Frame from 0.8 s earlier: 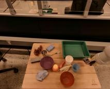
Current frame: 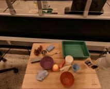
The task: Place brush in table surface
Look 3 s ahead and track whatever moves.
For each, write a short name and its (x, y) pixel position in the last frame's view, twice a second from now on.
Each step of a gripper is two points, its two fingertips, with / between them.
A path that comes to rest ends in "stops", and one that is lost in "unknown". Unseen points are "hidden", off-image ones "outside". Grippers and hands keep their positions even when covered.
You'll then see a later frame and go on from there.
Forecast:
black-handled brush: (91, 65) (89, 66) (87, 67) (86, 68) (86, 68) (85, 72) (83, 77)
robot's right gripper: (94, 65)/(93, 64) (91, 66)/(90, 66) (89, 68)/(88, 67) (90, 69)/(87, 65) (93, 73)/(85, 62) (94, 73)/(84, 61) (94, 73)/(85, 61)

